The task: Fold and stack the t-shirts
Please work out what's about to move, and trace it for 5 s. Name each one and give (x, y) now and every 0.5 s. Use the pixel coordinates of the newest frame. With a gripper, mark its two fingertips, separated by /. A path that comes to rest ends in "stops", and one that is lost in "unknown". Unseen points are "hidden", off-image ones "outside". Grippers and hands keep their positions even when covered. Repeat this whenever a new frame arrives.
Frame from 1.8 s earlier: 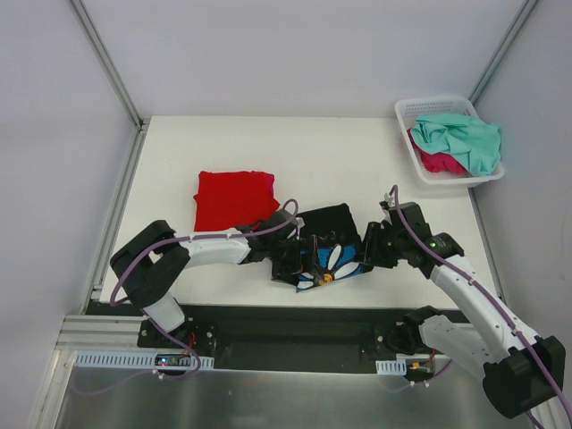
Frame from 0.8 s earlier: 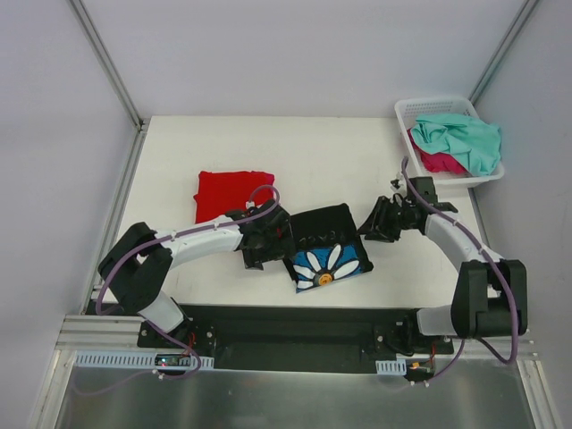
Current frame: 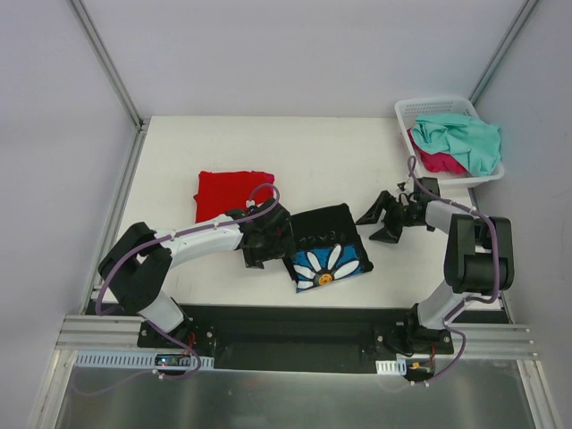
black t-shirt with daisy print: (327, 247) (327, 247) (326, 246) (323, 246) (323, 246) (322, 247) (322, 247) (321, 247) (321, 245) (321, 238) (321, 228)
robot's left gripper: (264, 265)/(294, 257) (265, 264)/(295, 257) (265, 264)/(295, 257) (265, 263)/(295, 255) (267, 259)/(295, 248) (289, 263)/(309, 248) (295, 261)/(301, 256) (300, 259)/(301, 258) (298, 256)/(300, 255) (295, 252)/(296, 251) (295, 240)/(297, 239)
robot's right gripper: (356, 223)/(370, 236) (350, 225)/(363, 240) (344, 229)/(355, 243) (339, 233)/(346, 243) (339, 235)/(346, 243) (340, 236)/(347, 245) (341, 238)/(347, 245) (345, 243)/(345, 243) (345, 243)/(345, 243) (345, 241)/(345, 241) (346, 227)/(347, 228)

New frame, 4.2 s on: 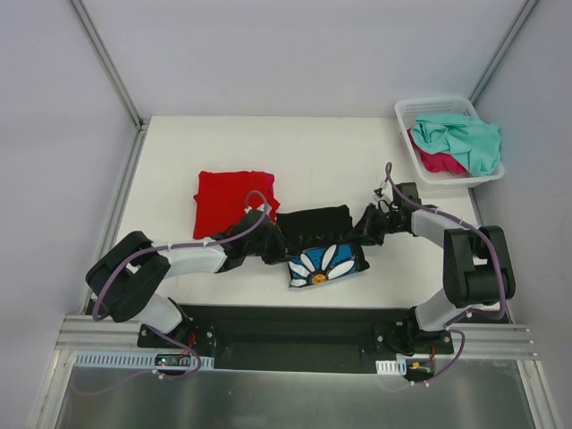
black t-shirt with daisy print: (321, 245) (321, 235) (321, 225) (320, 213) (310, 193) (281, 185) (259, 185) (238, 184) (234, 193) (235, 198) (235, 199)
robot's left gripper: (297, 254)/(298, 253) (294, 248)/(296, 248) (295, 238)/(297, 237) (292, 220)/(294, 219) (282, 197)/(284, 197) (249, 189)/(251, 188) (223, 192)/(225, 191) (208, 184)/(210, 184) (206, 195)/(208, 194) (208, 207)/(210, 206) (192, 206)/(210, 196)
robot's right gripper: (344, 240)/(345, 240) (345, 239)/(346, 239) (347, 225)/(347, 225) (346, 211)/(347, 211) (338, 193)/(338, 193) (304, 186)/(305, 186) (279, 196)/(279, 196) (263, 192)/(263, 192) (259, 202)/(259, 202) (260, 208)/(261, 209) (262, 206)/(273, 208)

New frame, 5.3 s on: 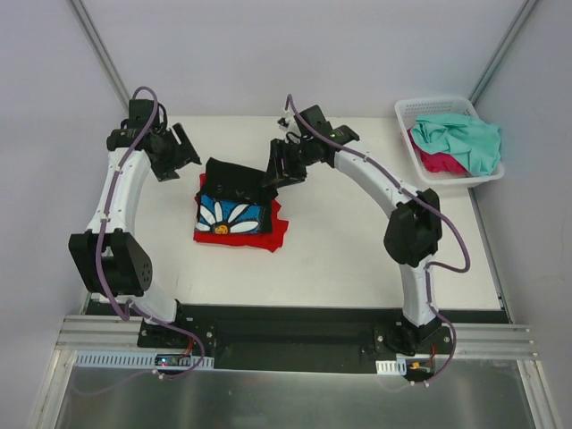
robot's left gripper: (179, 175)/(200, 162) (205, 182)/(222, 171) (210, 184)/(226, 177) (205, 186)/(220, 180) (200, 180)/(217, 173) (211, 199)/(230, 194) (209, 228)/(226, 224) (202, 217)/(217, 212) (214, 207)/(223, 204) (202, 211)/(212, 207) (201, 221)/(211, 217)
robot's right gripper: (264, 185)/(276, 186) (253, 201)/(260, 202) (241, 222)/(247, 223) (249, 234)/(254, 235) (251, 225)/(257, 226) (257, 180)/(263, 181) (257, 188)/(263, 190) (267, 181)/(275, 184) (274, 201)/(282, 201) (278, 205)/(287, 205) (279, 207)/(287, 207)

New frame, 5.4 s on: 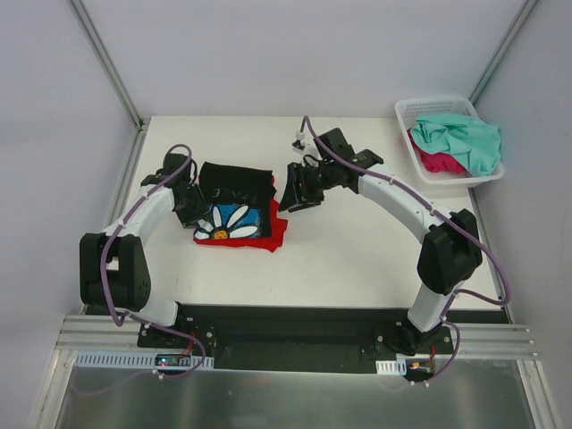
black t-shirt with daisy print: (234, 202) (234, 200) (234, 200) (233, 200) (224, 192) (209, 181) (205, 179) (203, 178) (203, 178) (203, 178) (200, 172)
folded red t-shirt: (239, 211) (239, 211) (239, 211) (237, 210) (227, 203) (213, 192) (209, 190) (207, 189) (207, 189) (207, 189) (204, 182)
robot's left gripper: (200, 225)/(209, 221) (190, 201)/(202, 196) (217, 201)/(228, 201) (220, 196)/(229, 196) (202, 191)/(211, 189) (186, 177)/(195, 175) (189, 160)/(203, 157) (196, 225)/(211, 222) (206, 227)/(219, 223) (203, 224)/(215, 218) (199, 222)/(210, 216)
robot's right gripper: (280, 210)/(289, 210) (293, 220)/(304, 220) (298, 227)/(310, 227) (301, 232)/(313, 231) (303, 230)/(314, 230) (305, 237)/(316, 236) (304, 240)/(315, 239) (302, 246)/(313, 245) stops

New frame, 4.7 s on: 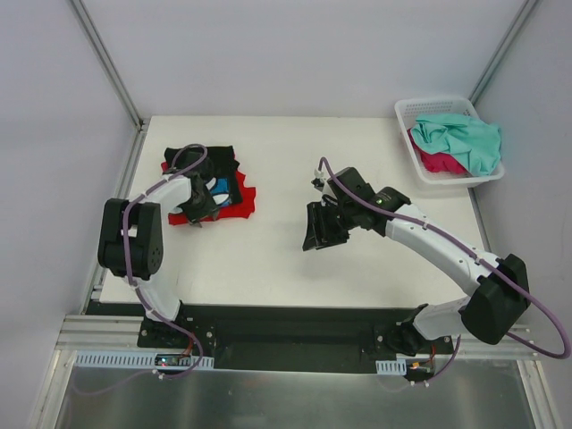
black t-shirt with daisy print: (203, 178) (198, 166) (190, 149) (190, 146) (190, 145) (188, 143) (181, 140) (175, 137) stops
folded red t-shirt: (207, 189) (201, 176) (195, 160) (195, 157) (194, 156) (191, 156) (184, 153) (179, 151) stops
robot's left gripper: (200, 224)/(212, 219) (192, 212)/(203, 206) (181, 186)/(192, 180) (217, 164)/(229, 159) (238, 178)/(249, 175) (225, 171)/(235, 168) (213, 169)/(224, 166) (202, 168)/(213, 165) (207, 156)/(218, 153) (215, 142)/(225, 139) (221, 147)/(231, 143)
robot's right gripper: (304, 248)/(315, 247) (305, 249)/(316, 248) (309, 252)/(321, 250) (310, 252)/(321, 251) (314, 253)/(325, 251) (316, 254)/(327, 253) (318, 256)/(330, 254) (320, 258)/(332, 256) (323, 261)/(335, 259) (325, 267)/(337, 265) (325, 268)/(337, 266)

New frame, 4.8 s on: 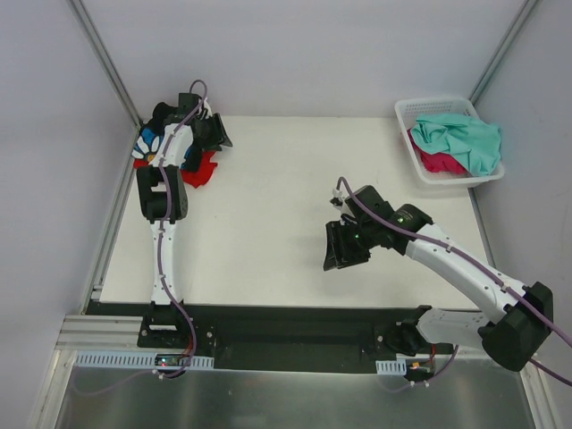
black t-shirt with daisy print: (173, 136) (169, 135) (165, 135) stops
robot's left gripper: (222, 147)/(231, 143) (217, 144)/(226, 139) (215, 142)/(224, 138) (204, 138)/(213, 132) (197, 125)/(208, 120) (184, 152)/(195, 147) (168, 163)/(180, 159) (169, 178)/(180, 174) (172, 172)/(183, 168) (179, 171)/(189, 166) (219, 164)/(234, 159)
robot's right gripper: (325, 268)/(337, 266) (325, 268)/(337, 266) (327, 268)/(339, 267) (327, 268)/(339, 266) (320, 273)/(332, 271) (313, 270)/(325, 267) (316, 270)/(328, 267) (317, 270)/(329, 267) (320, 271)/(332, 268) (322, 271)/(335, 268) (313, 229)/(327, 227)

